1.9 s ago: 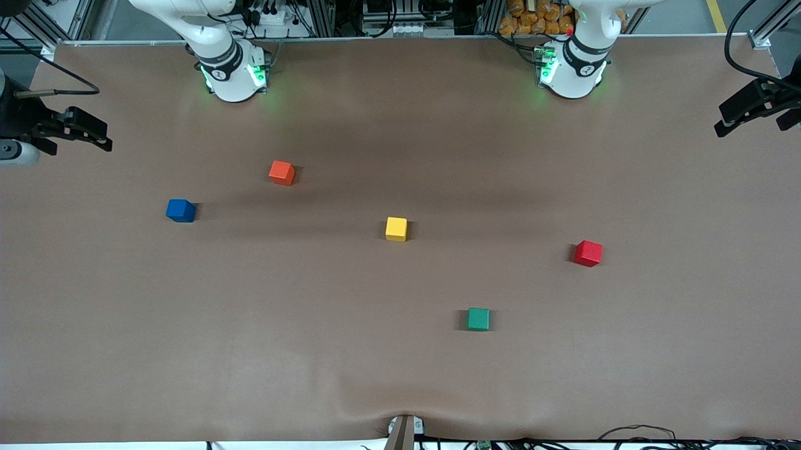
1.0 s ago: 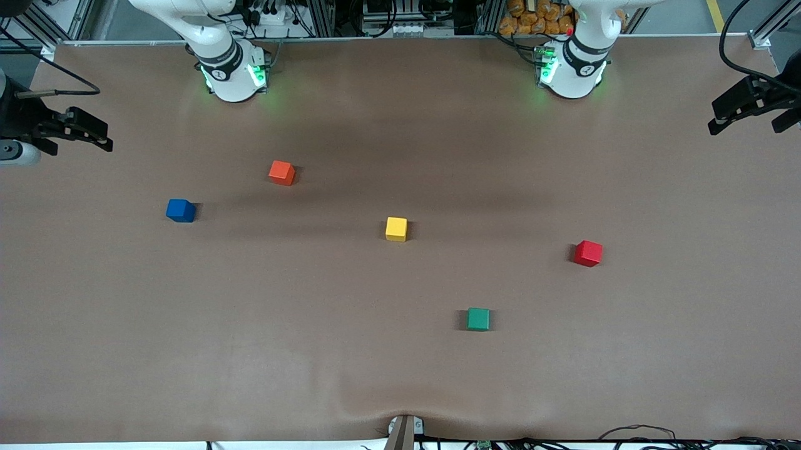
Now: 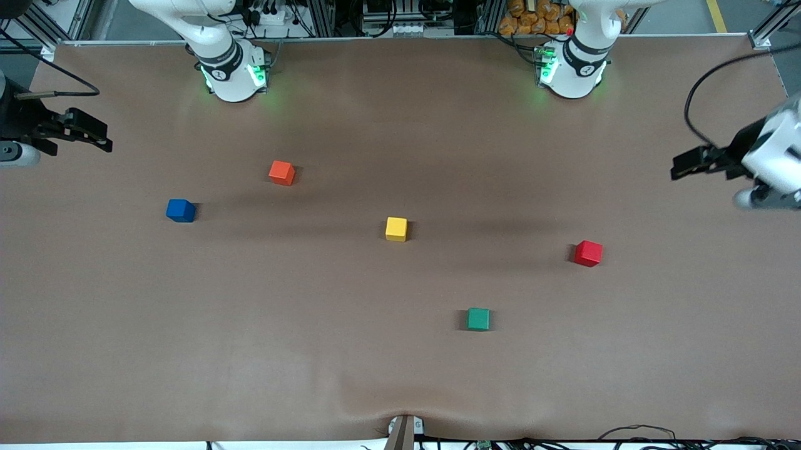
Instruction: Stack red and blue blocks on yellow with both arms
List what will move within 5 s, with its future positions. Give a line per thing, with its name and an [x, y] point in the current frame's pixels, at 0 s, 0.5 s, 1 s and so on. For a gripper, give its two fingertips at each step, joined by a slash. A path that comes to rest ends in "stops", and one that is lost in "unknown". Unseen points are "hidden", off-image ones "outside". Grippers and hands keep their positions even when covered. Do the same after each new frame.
robot's left gripper: [677, 176]/[729, 175] [642, 202]/[690, 203] [642, 200]/[690, 202] [627, 207]/[673, 209] [610, 219]/[652, 221] [589, 230]/[626, 233] [581, 235]/[616, 238] [577, 241]/[611, 245] [579, 246]/[613, 251] [584, 251]/[604, 254] [589, 241]/[611, 245]

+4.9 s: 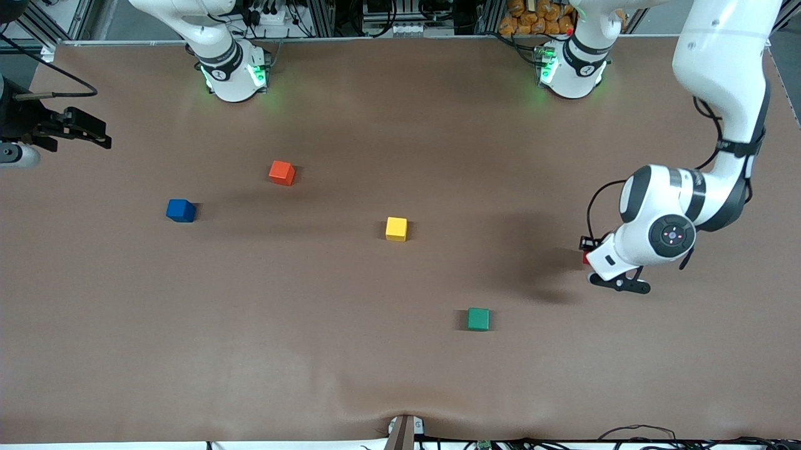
red block: [596, 254] hidden hidden hidden hidden [417, 212] [410, 216] [398, 221] [395, 227] [399, 231] [401, 231]
robot's left gripper: [589, 248]/[610, 251] [563, 219]/[586, 220] [510, 205]/[531, 200] [475, 197]/[496, 189] [449, 199]/[470, 189] [423, 203]/[442, 193] [401, 213]/[415, 199] [393, 227]/[401, 210] [388, 232]/[393, 214] [398, 237]/[401, 218] [398, 236]/[401, 218]

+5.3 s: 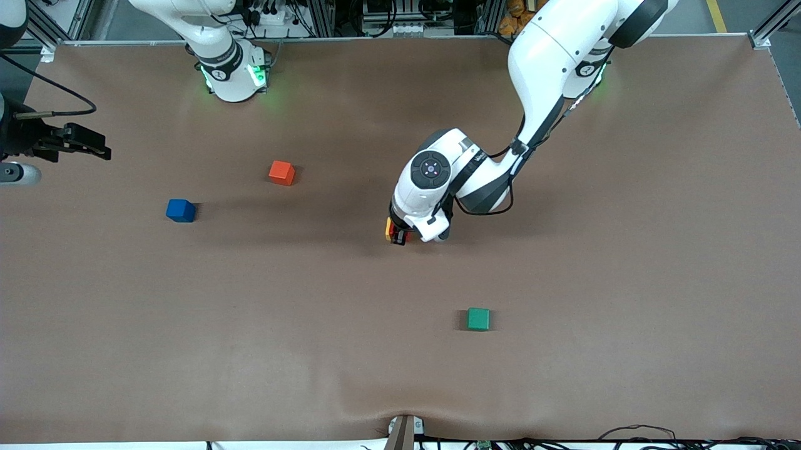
robot's left gripper: [397, 235]/[400, 216] [394, 233]/[397, 215] [393, 232]/[396, 214] [393, 230]/[396, 211] [397, 232]/[401, 206] [397, 238]/[401, 207] [401, 233]/[406, 199] [443, 220]/[462, 188] [536, 206]/[572, 183] [613, 190]/[657, 172] [648, 176]/[701, 172]
robot's right gripper: [59, 157]/[108, 155] [60, 157]/[108, 154] [60, 156]/[108, 153] [61, 156]/[108, 154] [61, 156]/[109, 154] [62, 157]/[109, 155] [66, 160]/[113, 158] [83, 177]/[127, 174] [110, 206]/[149, 205] [144, 218]/[178, 216] [144, 216]/[176, 213]

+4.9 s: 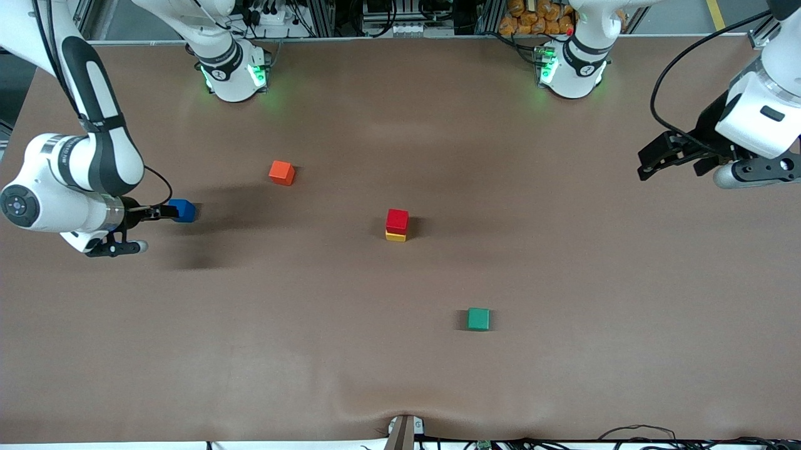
blue block: [180, 210] [182, 211] [182, 211] [182, 211] [180, 211] [180, 208] [173, 205] [159, 203] [151, 193] [178, 181] [237, 179]
robot's left gripper: [644, 178]/[697, 173] [676, 153]/[734, 153] [661, 129]/[718, 129] [667, 124]/[723, 124] [681, 130]/[737, 128] [680, 134]/[735, 132] [681, 138]/[736, 136] [684, 133]/[740, 130] [683, 132]/[738, 129] [680, 132]/[735, 130] [677, 134]/[732, 131]
robot's right gripper: [142, 216]/[175, 213] [154, 213]/[185, 210] [157, 210]/[187, 208] [161, 210]/[189, 207] [166, 209]/[184, 207] [169, 208]/[186, 205] [168, 205]/[186, 202] [148, 204]/[168, 199] [134, 195]/[155, 190] [162, 179]/[186, 176] [222, 171]/[247, 171]

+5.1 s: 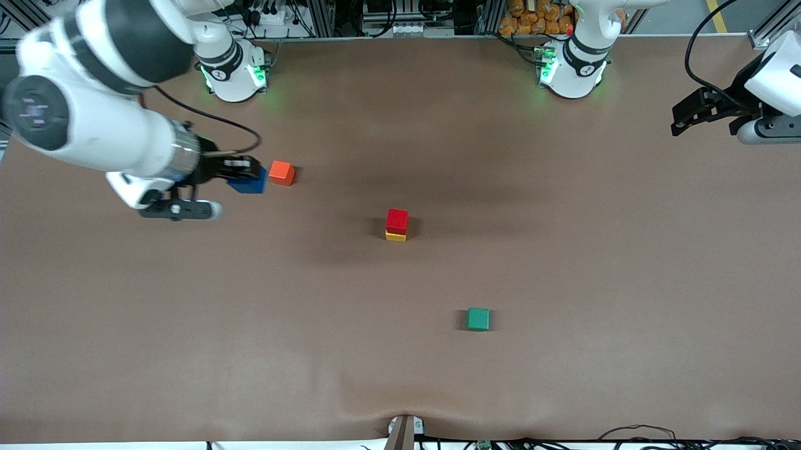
blue block: [248, 179] [324, 197] [360, 207] [386, 213] [396, 214] stops
robot's right gripper: [235, 175]/[259, 175] [311, 193]/[336, 195] [353, 206]/[376, 208] [371, 207]/[393, 209] [384, 209]/[406, 210] [384, 210]/[405, 212] [387, 211]/[408, 212] [385, 212]/[406, 213] [386, 212]/[406, 214] [385, 213]/[406, 215] [377, 214]/[412, 217]

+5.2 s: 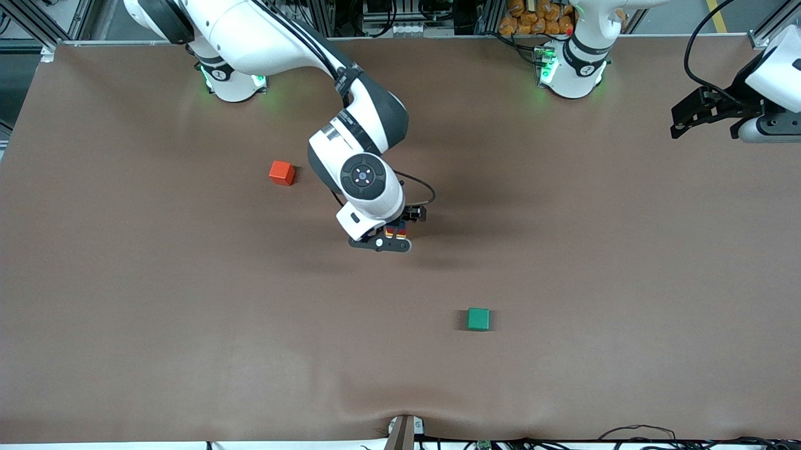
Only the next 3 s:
robot's left gripper: [676, 137]/[732, 135] [676, 137]/[732, 136] [677, 137]/[733, 135] [677, 137]/[733, 135] [676, 135]/[732, 133] [662, 131]/[718, 131] [661, 131]/[717, 131]
robot's right gripper: [376, 215]/[413, 218] [333, 211]/[373, 218] [264, 199]/[307, 212] [210, 196]/[251, 208] [115, 197]/[164, 195] [70, 157]/[123, 157] [63, 139]/[116, 138]

